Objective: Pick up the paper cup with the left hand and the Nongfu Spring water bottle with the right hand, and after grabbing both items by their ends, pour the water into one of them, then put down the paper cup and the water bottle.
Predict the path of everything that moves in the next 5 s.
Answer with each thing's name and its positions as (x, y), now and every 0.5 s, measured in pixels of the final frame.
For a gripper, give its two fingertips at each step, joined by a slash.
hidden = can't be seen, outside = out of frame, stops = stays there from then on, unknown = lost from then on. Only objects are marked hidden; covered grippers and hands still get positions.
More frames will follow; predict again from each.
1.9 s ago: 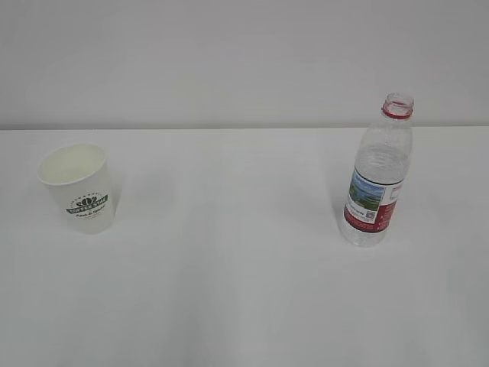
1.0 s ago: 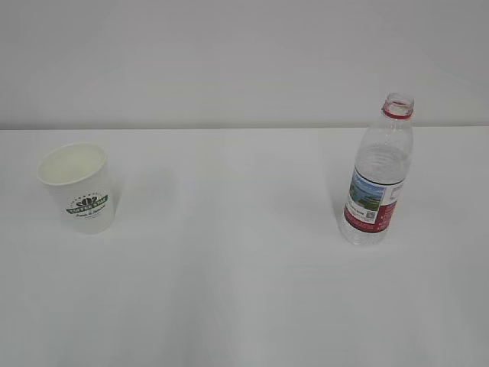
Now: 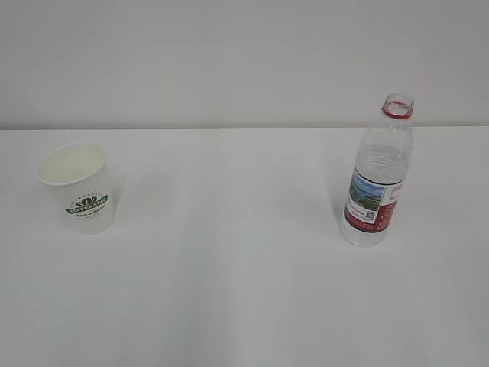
robot's left gripper: outside outside outside outside outside outside outside outside outside outside/(14, 103) outside/(22, 111)
robot's right gripper: outside outside outside outside outside outside outside outside outside (467, 70)/outside (466, 115)/outside

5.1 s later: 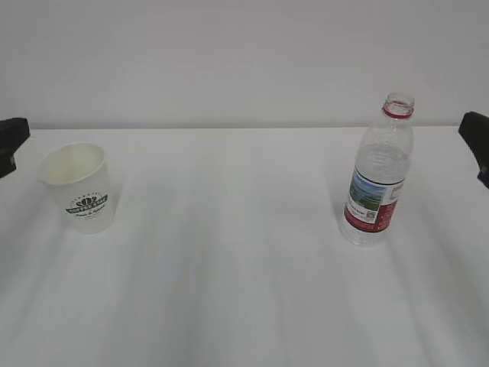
clear plastic water bottle: (378, 174) (378, 174) (378, 174) (378, 174) (378, 174) (378, 174) (378, 174) (378, 174) (378, 174) (377, 171) (374, 165)
robot's left gripper: outside/(22, 125) outside/(18, 151) (3, 196)/(36, 200) (13, 225)/(45, 229) (13, 223)/(45, 228) (15, 214)/(47, 218) (15, 213)/(47, 218) (31, 224)/(62, 228) (36, 220)/(67, 225) stops
robot's right gripper: (467, 127)/outside (470, 157)/outside (454, 195)/outside (434, 232)/(477, 228) (431, 214)/(473, 210) (413, 201)/(459, 196) (379, 224)/(420, 217) (371, 218)/(411, 211) (357, 211)/(395, 202) (350, 197)/(387, 189) (346, 187)/(382, 178)

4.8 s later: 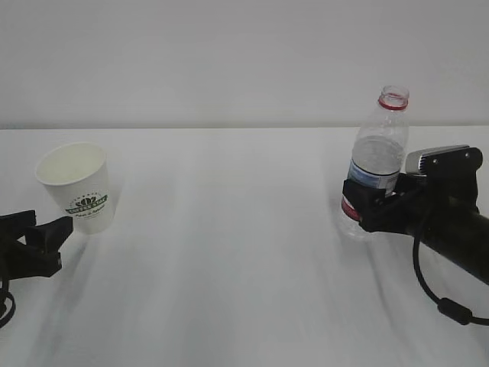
clear plastic water bottle: (375, 166) (371, 164) (371, 164) (371, 164) (371, 163) (372, 163) (373, 163) (377, 164) (386, 167) (399, 162) (412, 154)
robot's right gripper: (348, 189)/(385, 181) (340, 183)/(378, 174) (336, 186)/(374, 176) (338, 183)/(371, 174) (339, 183)/(369, 175) (340, 182)/(369, 175) (340, 182)/(369, 175) (343, 183)/(372, 175) (350, 187)/(381, 178) (363, 183)/(396, 173) (373, 176)/(407, 165)

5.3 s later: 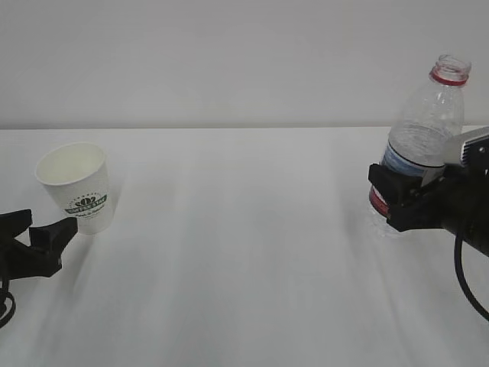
white paper cup: (79, 188) (79, 187) (83, 184) (91, 182) (96, 181) (96, 178) (96, 178) (98, 177) (104, 178) (118, 184) (131, 190)
robot's left gripper: (32, 219)/(71, 225) (43, 207)/(85, 213) (63, 202)/(105, 211) (68, 209)/(109, 217) (80, 191)/(120, 199) (87, 186)/(126, 194) (87, 186)/(126, 193) (91, 186)/(124, 193) (97, 185)/(129, 193) (113, 189)/(143, 200) (133, 196)/(159, 211)

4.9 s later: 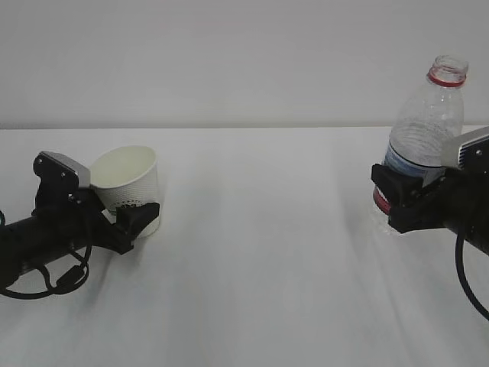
white paper cup: (129, 190) (138, 190) (174, 206) (229, 206) (239, 218) (263, 237) (272, 240) (278, 240) (297, 242) (321, 265) (322, 266)
clear plastic water bottle: (417, 149) (417, 151) (416, 152) (417, 154) (425, 157) (438, 153) (453, 147) (466, 145) (465, 149) (461, 151) (455, 151)
robot's left gripper: (128, 196)/(155, 210) (142, 193)/(165, 209) (180, 210)/(201, 232) (236, 211)/(255, 238) (246, 224)/(261, 255) (266, 240)/(281, 275) (277, 244)/(293, 279) (281, 245)/(296, 280) (307, 252)/(321, 291) (322, 268)/(336, 312) (322, 268)/(337, 311)
robot's right gripper: (377, 174)/(412, 161) (377, 175)/(412, 162) (377, 177)/(412, 164) (378, 178)/(413, 165) (384, 181)/(420, 168) (396, 181)/(433, 167) (408, 177)/(447, 163) (423, 184)/(463, 170) (423, 183)/(463, 165) (423, 186)/(462, 162) (425, 190)/(461, 158)

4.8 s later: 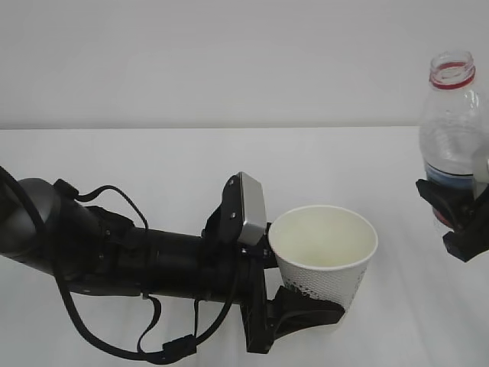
white paper cup: (322, 265) (322, 266) (334, 280) (344, 271) stops
clear plastic water bottle: (457, 151) (451, 153) (445, 159) (440, 165) (442, 171) (445, 160) (451, 152) (450, 153) (451, 151) stops
robot's left gripper: (322, 268)/(337, 311) (322, 268)/(337, 311) (340, 287)/(354, 336) (341, 271)/(358, 316) stops
robot's right gripper: (424, 188)/(461, 159) (427, 191)/(459, 154) (429, 193)/(457, 152) (432, 195)/(454, 150) (434, 194)/(452, 148) (437, 179)/(455, 133) (446, 166)/(465, 119) (448, 165)/(463, 118) (449, 164)/(462, 117) (454, 155)/(469, 108) (455, 153)/(469, 106)

